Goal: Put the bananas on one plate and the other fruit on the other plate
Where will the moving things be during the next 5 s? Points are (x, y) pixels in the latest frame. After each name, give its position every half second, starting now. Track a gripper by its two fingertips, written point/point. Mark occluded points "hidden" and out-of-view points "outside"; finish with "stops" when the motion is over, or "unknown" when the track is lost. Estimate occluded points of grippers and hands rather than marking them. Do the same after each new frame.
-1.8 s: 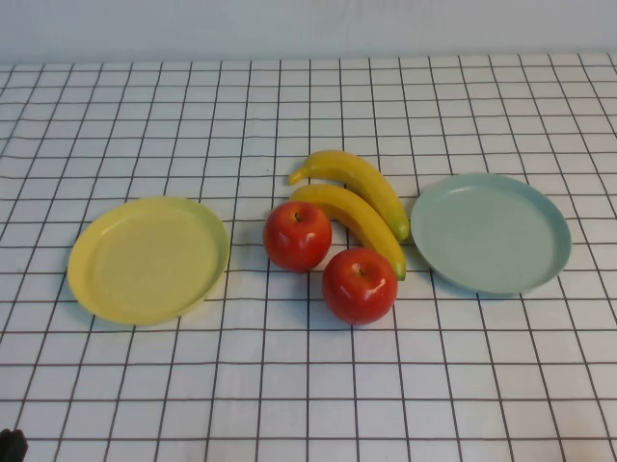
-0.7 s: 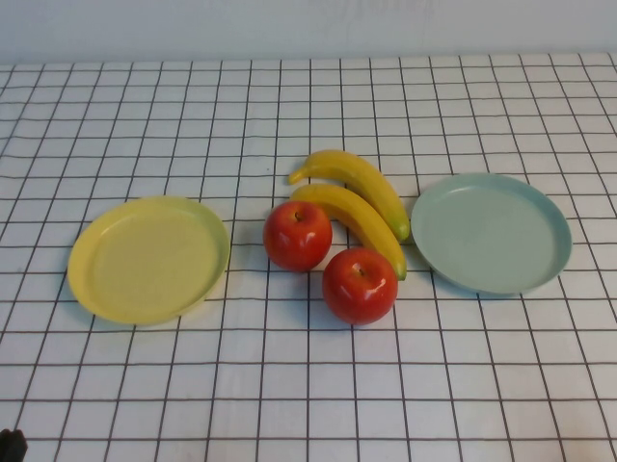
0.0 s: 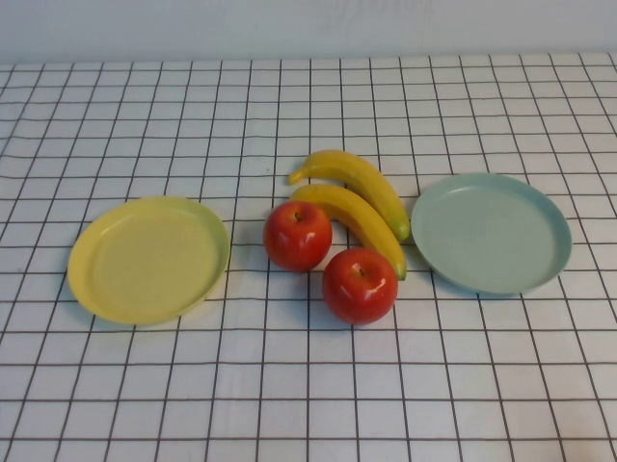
red apple: (297, 235) (297, 235) (297, 235) (297, 235) (297, 235) (292, 236) (287, 237) (246, 195) (141, 216) (101, 248) (109, 247)
robot's left gripper: outside outside (53, 297)/(83, 308) (213, 227)/(274, 260) (280, 179)/(333, 211) (271, 189)/(320, 221) (274, 206)/(321, 235) (253, 179)/(298, 206) (82, 197)/(138, 210) (83, 215)/(137, 221) (97, 211)/(155, 225)

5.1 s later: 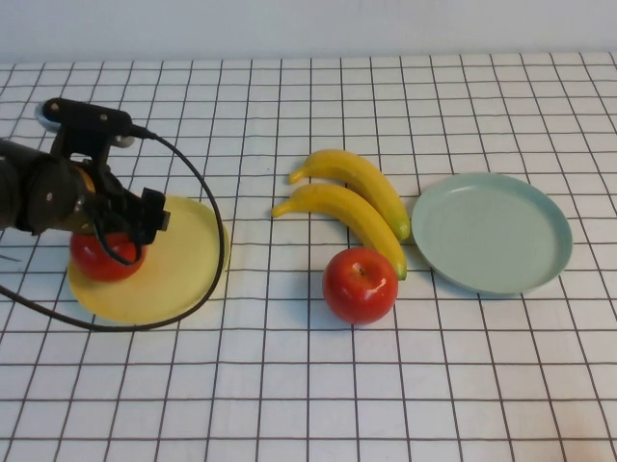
red apple: (360, 285) (360, 285) (363, 286) (367, 288) (367, 286) (350, 262) (217, 173) (201, 214) (193, 231) stops
robot's left gripper: (95, 204)/(154, 219) (174, 148)/(238, 170) (320, 230)/(372, 266) (356, 254)/(403, 292) (357, 255)/(401, 289) (342, 227)/(382, 262) (176, 133)/(227, 156) (182, 193)/(227, 213) (153, 177)/(202, 191) (102, 64)/(162, 93) (36, 192)/(38, 193)

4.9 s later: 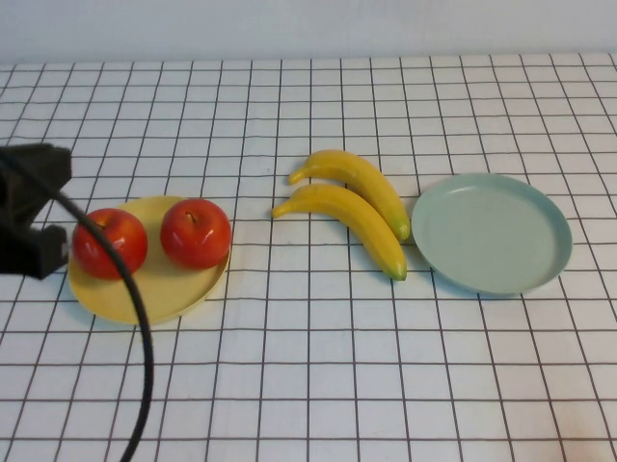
robot's left gripper: (52, 164)/(57, 165) outside outside outside outside stops
robot's right gripper: outside outside outside outside outside outside outside outside (558, 226)/(558, 226) (401, 264)/(432, 237) (340, 233)/(370, 205)

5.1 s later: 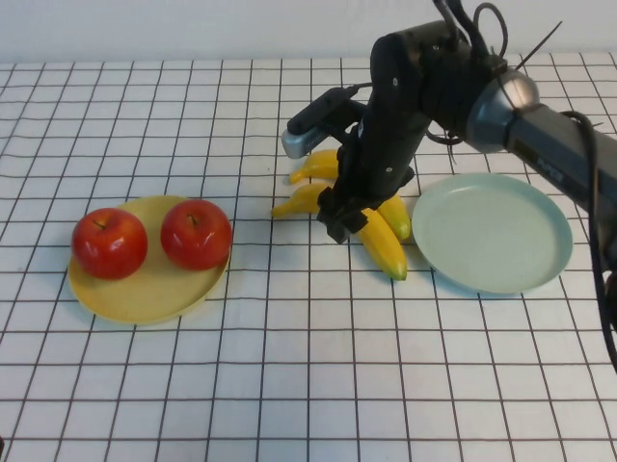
yellow banana: (353, 218) (349, 208) (370, 209) (482, 190) (507, 227) (507, 227) (507, 230) (507, 227) (507, 227) (503, 228) (499, 229)
yellow banana: (362, 182) (371, 175) (371, 175) (371, 175) (371, 175) (371, 175) (368, 178) (363, 180) (424, 122) (463, 155) (501, 188)
robot's right gripper: (337, 234)/(366, 207) (344, 238)/(373, 213) (359, 211)/(380, 197) (500, 237)/(529, 230) (502, 233)/(539, 230) (415, 132)/(451, 123) (366, 189)/(394, 175) (366, 194)/(388, 185) (428, 142)/(455, 132) (537, 204)/(568, 201) (532, 219)/(564, 214)

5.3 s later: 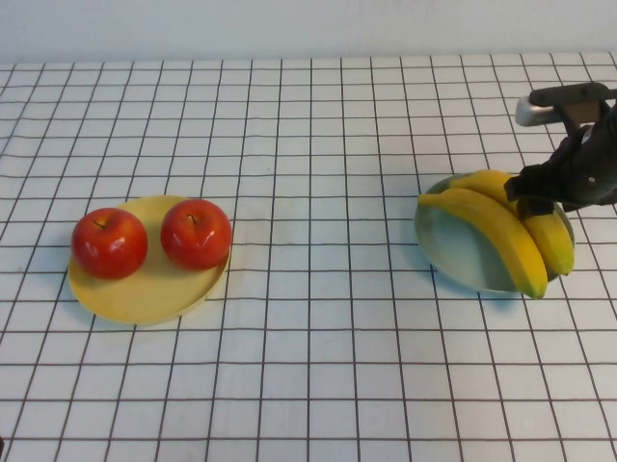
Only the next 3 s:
robot's right gripper: (522, 213)/(559, 208) (525, 113)/(525, 112) outside outside outside outside outside

